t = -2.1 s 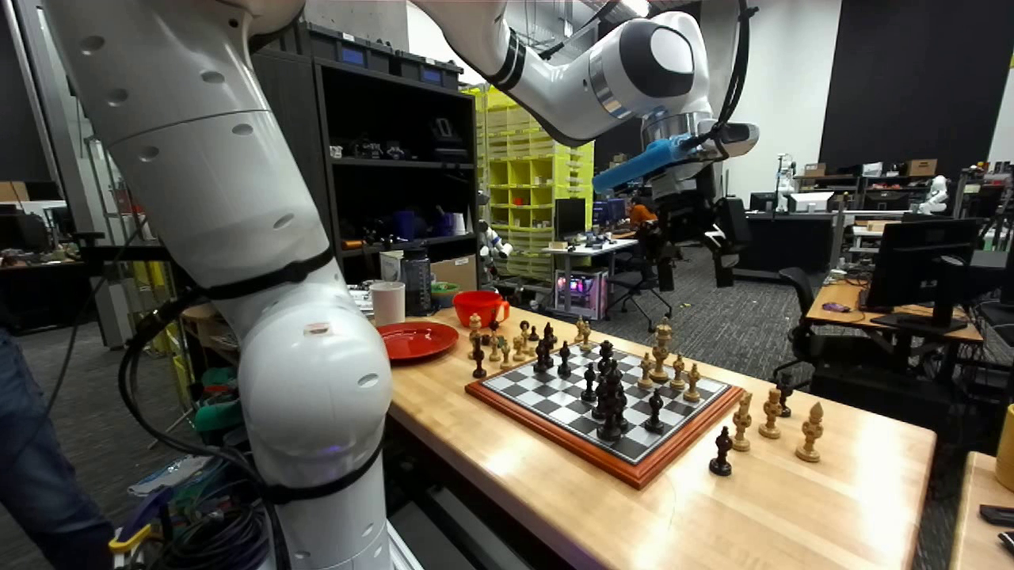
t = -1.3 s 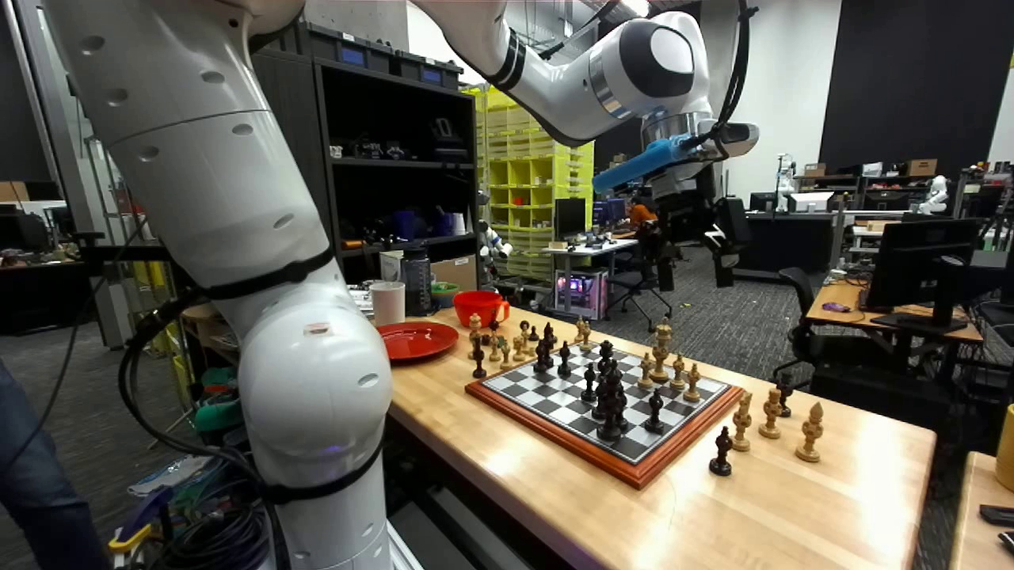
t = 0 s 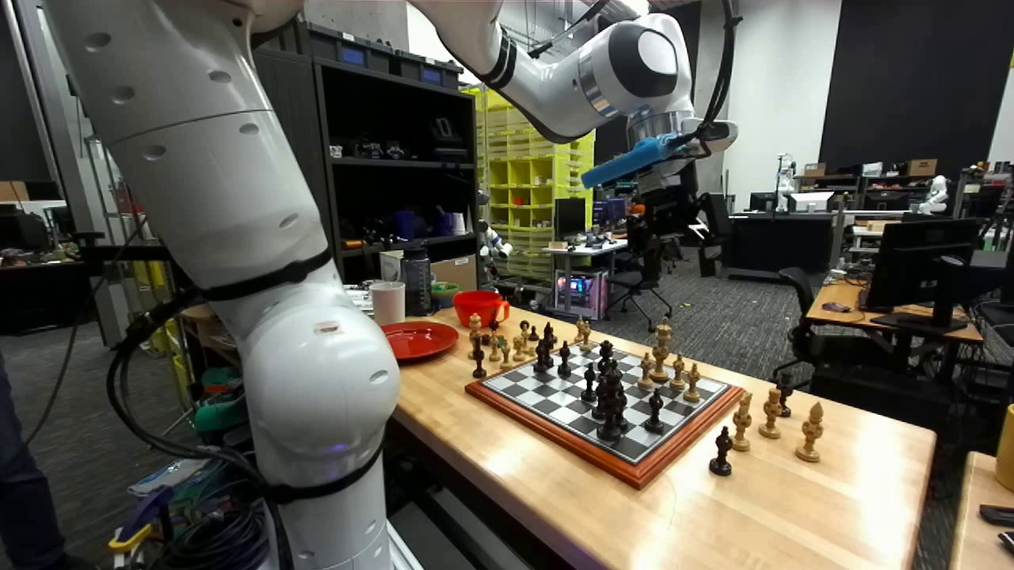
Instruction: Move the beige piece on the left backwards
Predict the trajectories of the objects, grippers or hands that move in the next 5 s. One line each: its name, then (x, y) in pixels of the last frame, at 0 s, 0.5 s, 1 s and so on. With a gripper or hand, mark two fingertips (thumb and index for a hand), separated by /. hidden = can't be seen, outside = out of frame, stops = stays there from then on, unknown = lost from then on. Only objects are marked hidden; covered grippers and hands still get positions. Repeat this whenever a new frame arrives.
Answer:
person's hand: outside outside outside (5, 188)/(15, 192) (46, 188)/(62, 196) outside outside outside (2, 181)/(13, 182) (36, 182)/(53, 188) outside
gripper: (708, 280)/(656, 285) (671, 261)/(624, 265) (660, 264)/(616, 267) (667, 277)/(625, 278) (676, 290)/(634, 290) (680, 302)/(638, 300) (681, 319)/(641, 314) (687, 329)/(647, 323) (700, 327)/(656, 321) (689, 317)/(644, 313) (629, 284)/(588, 283)

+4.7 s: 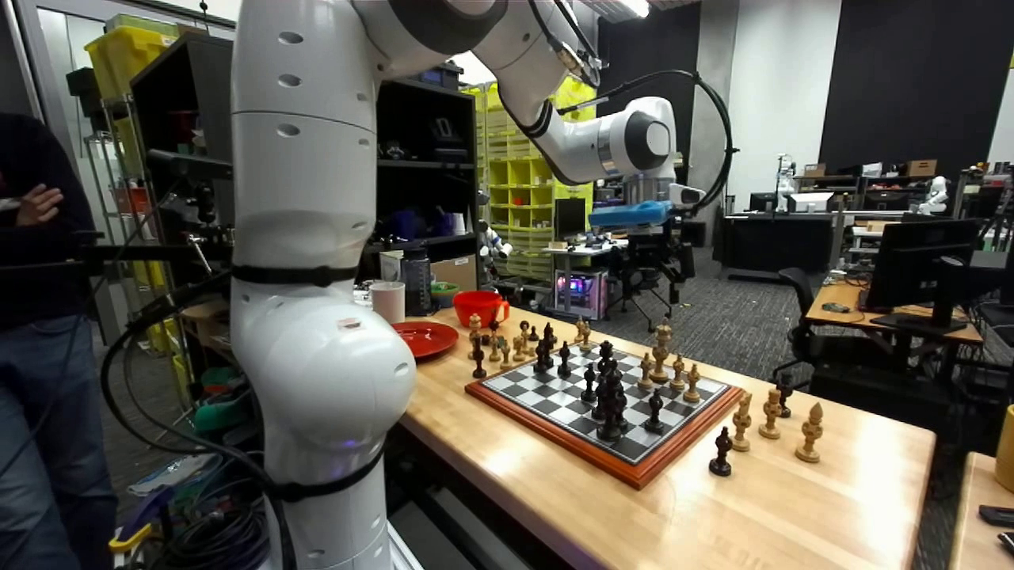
person's hand: (43, 185)/(60, 192) outside outside outside outside (39, 185)/(55, 191) (52, 190)/(69, 196) (43, 195)/(59, 201) (15, 193)/(31, 200) outside outside
gripper: (672, 305)/(628, 301) (612, 280)/(572, 280) (601, 278)/(562, 278) (596, 281)/(559, 280) (597, 295)/(561, 294) (599, 309)/(563, 306) (602, 319)/(566, 315) (603, 329)/(569, 322) (593, 330)/(578, 327) (587, 328)/(582, 327) (584, 320)/(579, 319)

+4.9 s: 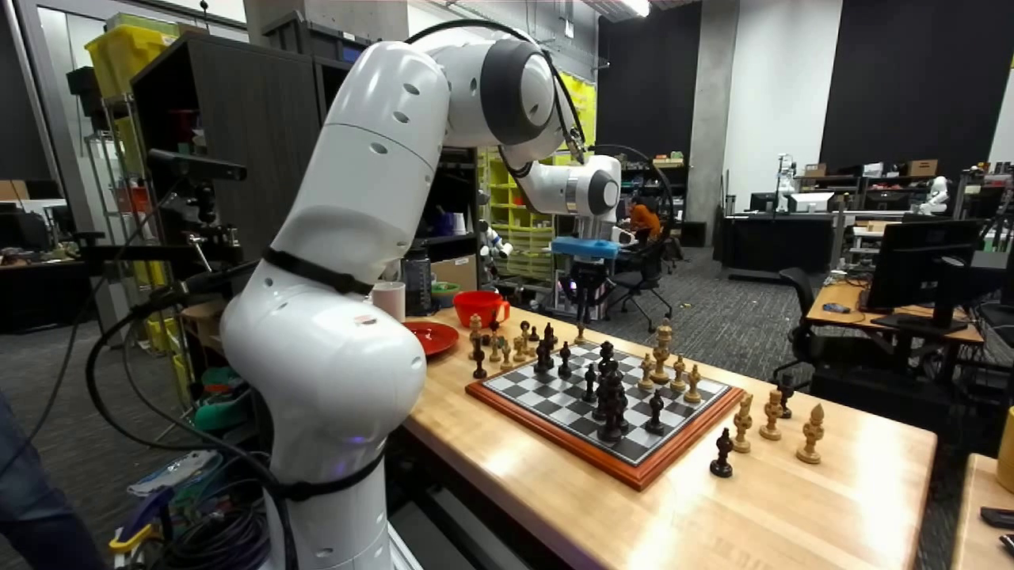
beige chess piece: (580, 328) (573, 324) (562, 332) (559, 340) (556, 345) (551, 347) stops
person's hand: outside outside (38, 179)/(54, 184) (34, 175)/(50, 178) (23, 170)/(38, 174) (13, 172)/(27, 175) (0, 168)/(6, 171) (30, 168)/(46, 173) (73, 179)/(90, 184) (76, 188)/(92, 194) outside
gripper: (584, 322)/(580, 321) (576, 316)/(571, 315) (566, 326)/(561, 325) (562, 336)/(557, 335) (562, 337)/(557, 336) (557, 340)/(552, 339) (554, 340)/(549, 339) (555, 339)/(550, 337) (556, 337)/(551, 336) (566, 333)/(545, 328) (576, 289)/(538, 284)

